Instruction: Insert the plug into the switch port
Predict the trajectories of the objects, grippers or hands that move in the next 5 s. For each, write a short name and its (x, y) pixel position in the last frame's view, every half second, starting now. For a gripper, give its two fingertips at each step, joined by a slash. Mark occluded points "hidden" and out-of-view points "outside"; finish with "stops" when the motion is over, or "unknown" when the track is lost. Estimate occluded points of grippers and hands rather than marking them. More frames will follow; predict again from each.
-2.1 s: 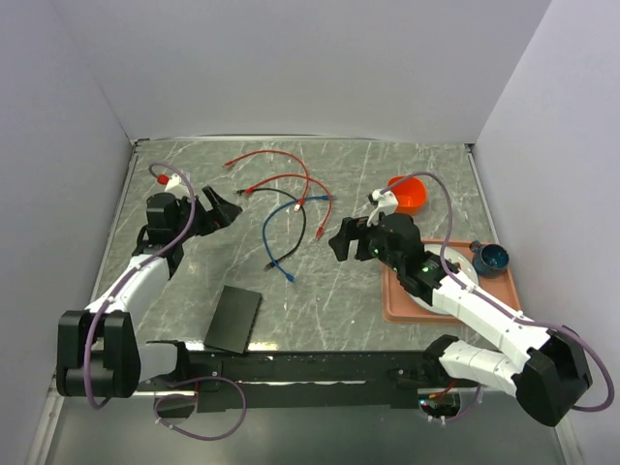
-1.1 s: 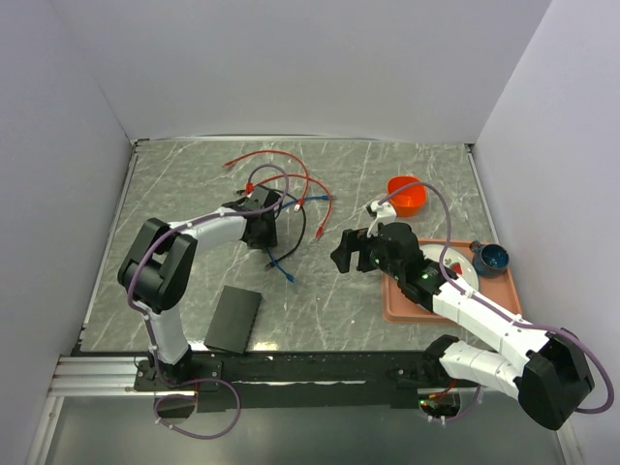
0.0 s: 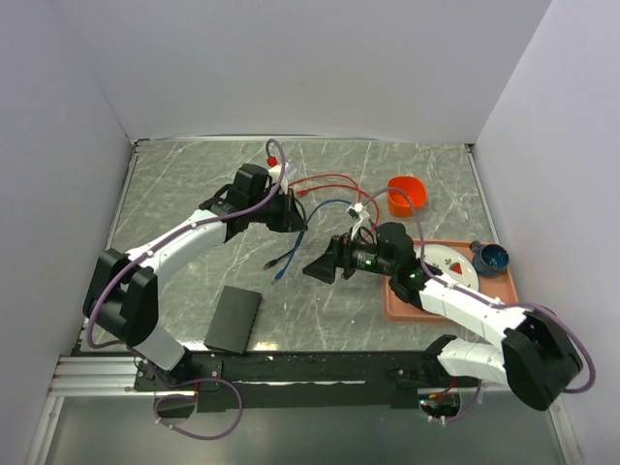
blue network cable: (316, 229) (322, 229) (348, 224) (378, 219) (382, 221) (382, 222) (384, 222) (380, 216) (378, 220) (383, 232) (384, 235)
robot's left gripper: (306, 227)/(306, 227) (315, 228)/(315, 228) (285, 218)/(310, 224) (278, 230)/(298, 240) (298, 246)/(314, 260) (309, 259)/(321, 269) (317, 262)/(318, 262) (300, 233)/(301, 234) (320, 258)/(321, 259) (327, 268)/(327, 268) (325, 272)/(325, 272)
robot's right gripper: (303, 269)/(319, 261) (292, 254)/(296, 254) (299, 242)/(299, 242) (325, 231)/(325, 231) (331, 232)/(331, 232) (336, 232)/(336, 232) (339, 233)/(339, 233) (339, 248)/(354, 248) (346, 254)/(366, 238) (327, 269)/(342, 249) (331, 268)/(343, 253)

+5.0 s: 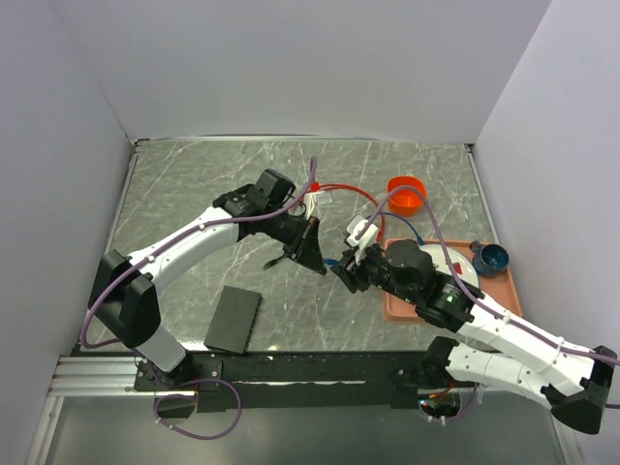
blue network cable: (384, 235) (385, 248) (386, 250) (380, 252) (358, 280) (351, 308) (350, 316) stops
robot's left gripper: (325, 272)/(326, 272) (325, 274)/(326, 274) (292, 229)/(308, 235) (252, 225)/(276, 225) (214, 277)/(239, 266) (213, 289)/(235, 274) (219, 294)/(238, 281) (223, 290)/(242, 278) stops
robot's right gripper: (331, 268)/(342, 253) (332, 266)/(332, 266) (333, 262)/(334, 262) (324, 276)/(325, 275) (294, 305)/(294, 304) (272, 322)/(272, 321) (270, 318)/(270, 317) (272, 311)/(273, 310) stops

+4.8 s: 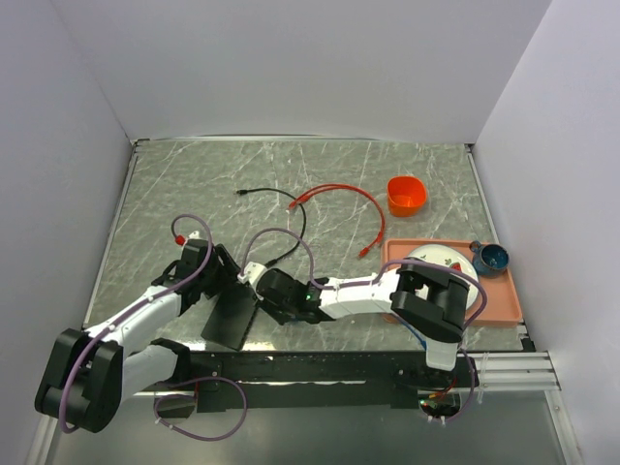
robot's left gripper: (226, 285)/(244, 273) (224, 286)/(243, 274) (227, 283)/(242, 274) (231, 283)/(245, 274) (233, 282)/(247, 274) (235, 281)/(247, 272) (234, 279)/(247, 270) (230, 276)/(248, 264) (217, 271)/(237, 260) (245, 242)/(266, 239) (263, 258)/(281, 259)
robot's right gripper: (271, 312)/(271, 311) (269, 313)/(270, 312) (269, 312)/(270, 311) (272, 313)/(273, 312) (271, 312)/(272, 311) (272, 308)/(273, 307) (272, 305)/(273, 304) (269, 305)/(273, 302) (273, 309)/(293, 295) (301, 274)/(327, 264) (324, 269)/(350, 262)

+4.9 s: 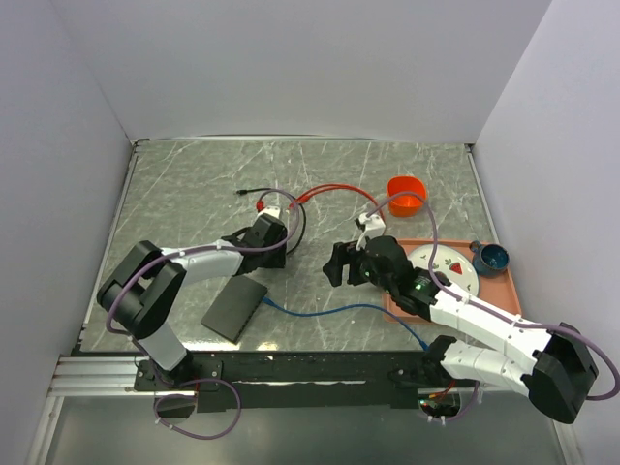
black network cable: (285, 218) (254, 227) (275, 239) (309, 251) (343, 264) (347, 264) (349, 265) (355, 262) (356, 261) stops
robot's left gripper: (263, 257)/(281, 259) (273, 255)/(273, 255) (300, 237)/(301, 237) (322, 268)/(322, 268) (320, 277)/(321, 278) (319, 277)/(319, 278) (318, 264)/(322, 269) (306, 248)/(317, 256) (314, 257)/(320, 262) (319, 260)/(320, 260) (322, 261)/(322, 261)
robot's right gripper: (324, 268)/(350, 261) (321, 271)/(345, 262) (326, 268)/(347, 248) (328, 276)/(348, 247) (325, 274)/(326, 272) (319, 288)/(325, 272) (322, 289)/(322, 289) (329, 278)/(329, 278) (333, 274)/(333, 274) (335, 273)/(335, 273) (328, 278)/(336, 266)

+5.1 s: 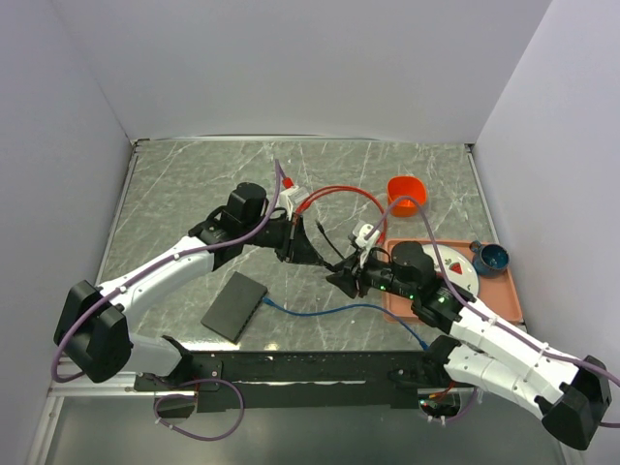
black network cable: (356, 257) (356, 257) (349, 267) (342, 274) (320, 301) stops
robot's left gripper: (322, 261)/(322, 261) (322, 263)/(322, 263) (317, 260)/(323, 264) (237, 251)/(263, 245) (216, 286)/(239, 273) (221, 284)/(242, 271) (224, 284)/(245, 271) (227, 283)/(248, 270) (228, 282)/(249, 269) stops
robot's right gripper: (326, 278)/(333, 267) (323, 275)/(329, 266) (325, 270)/(325, 269) (313, 282)/(314, 280) (278, 322)/(279, 320) (267, 325)/(269, 323) (264, 320)/(265, 318) (263, 318)/(265, 317) (264, 317)/(266, 315) (264, 315)/(266, 313) (265, 311)/(267, 310)

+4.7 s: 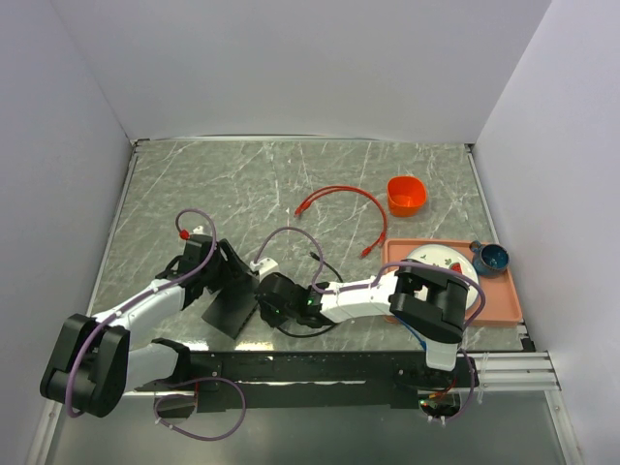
blue network cable: (350, 313) (352, 310) (355, 307) (356, 306) (358, 305) (359, 304) (359, 303) (360, 302) stops
black network cable: (318, 303) (319, 302) (321, 300) (322, 299) (324, 297) (325, 296) (325, 294) (327, 291) (332, 281) (333, 275) (333, 274)
black network switch: (235, 303) (238, 298) (241, 294) (244, 293) (247, 291) (248, 289) (249, 288) (250, 286) (254, 283) stops
robot's left gripper: (229, 280)/(248, 269) (233, 276)/(251, 265) (245, 268)/(260, 261) (247, 270)/(262, 262) (249, 268)/(263, 261) (250, 265)/(263, 259) (250, 265)/(263, 258) (250, 262)/(268, 253) (247, 262)/(264, 252) (234, 268)/(258, 257) (226, 240)/(257, 231)
robot's right gripper: (264, 314)/(266, 313) (265, 309)/(268, 307) (268, 307)/(270, 306) (270, 306)/(273, 304) (272, 302)/(275, 300) (274, 299)/(276, 297) (274, 299)/(276, 298) (273, 298)/(278, 295) (271, 292)/(287, 284) (281, 296)/(306, 284) (304, 255)/(332, 247)

